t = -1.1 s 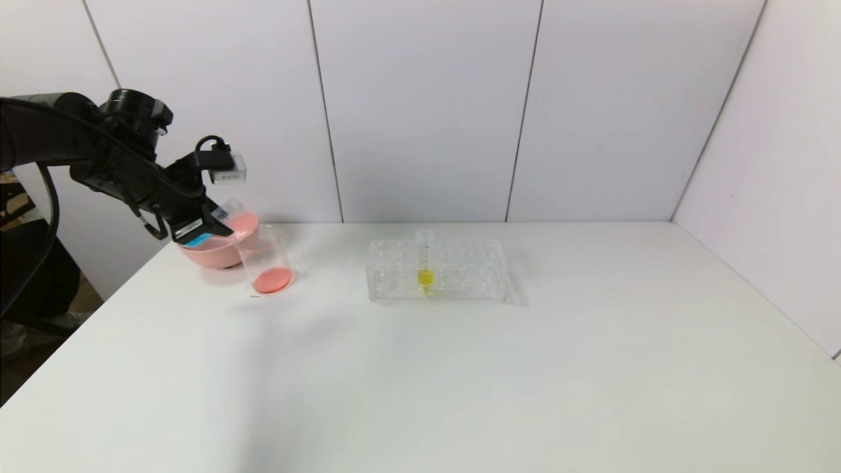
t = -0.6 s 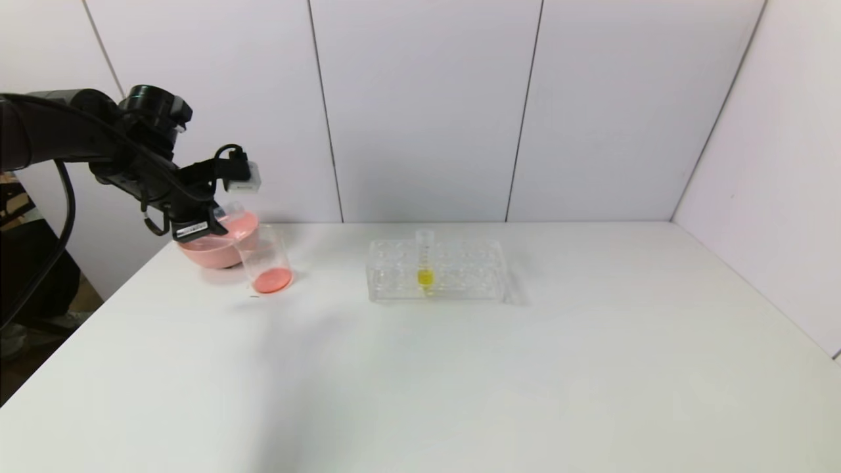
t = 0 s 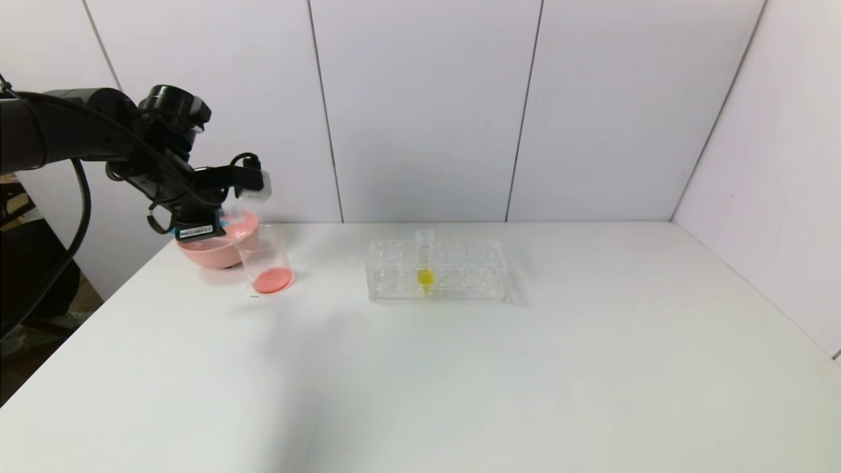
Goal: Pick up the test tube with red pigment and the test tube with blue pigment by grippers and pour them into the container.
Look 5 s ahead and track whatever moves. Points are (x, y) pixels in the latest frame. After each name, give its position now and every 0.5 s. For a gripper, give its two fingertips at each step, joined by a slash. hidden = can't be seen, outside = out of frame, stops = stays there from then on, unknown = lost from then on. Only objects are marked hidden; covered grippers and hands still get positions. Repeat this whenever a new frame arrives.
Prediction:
test tube with blue pigment: (206, 221) (204, 220) (201, 219) (199, 219) (202, 220) (207, 212) (209, 197) (181, 184) (148, 175) (156, 185) (173, 201)
robot's left gripper: (219, 216)/(221, 230) (214, 215)/(215, 229) (212, 215)/(212, 229) (204, 215)/(202, 230) (206, 215)/(203, 230) (218, 218)/(222, 232) (215, 187)/(228, 195) (194, 173)/(212, 174) (152, 159)/(171, 156) (153, 167)/(171, 164) (169, 179)/(184, 175)

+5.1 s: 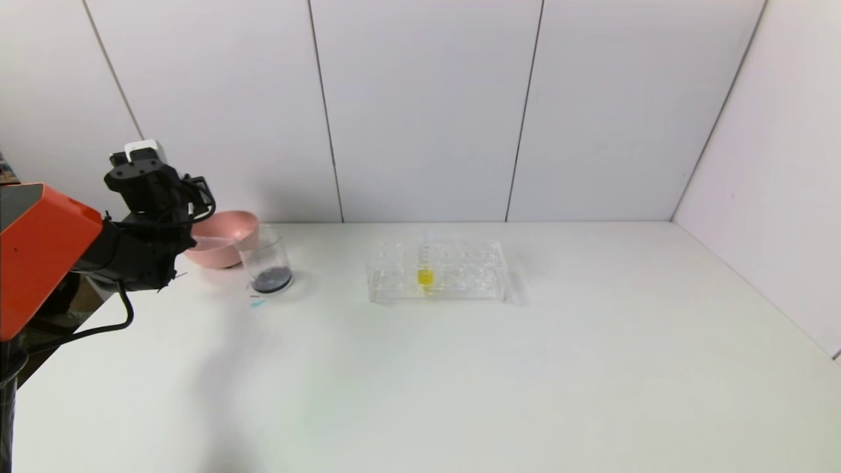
test tube with blue pigment: (177, 205) (189, 216) (201, 227) (210, 236) stops
robot's left gripper: (170, 181)/(185, 178) (158, 183)/(198, 174) (150, 180)/(208, 168) (129, 162)/(192, 154) (63, 154)/(142, 143) outside outside outside outside outside outside

